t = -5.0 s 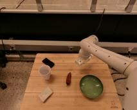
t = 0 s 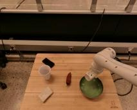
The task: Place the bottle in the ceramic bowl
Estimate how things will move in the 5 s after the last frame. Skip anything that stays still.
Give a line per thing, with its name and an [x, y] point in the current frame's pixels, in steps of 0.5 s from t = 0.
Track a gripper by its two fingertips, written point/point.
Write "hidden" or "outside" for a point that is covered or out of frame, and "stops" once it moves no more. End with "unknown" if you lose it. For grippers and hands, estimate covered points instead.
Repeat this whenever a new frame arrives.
robot's right gripper: [92, 75]/[92, 74] [92, 76]/[92, 75] [93, 76]/[92, 76] [93, 77]/[92, 76] [93, 78]/[92, 76] [95, 79]/[91, 76] [95, 80]/[91, 76] [97, 82]/[90, 75] [98, 83]/[88, 74] [97, 82]/[90, 76] [97, 82]/[90, 76]

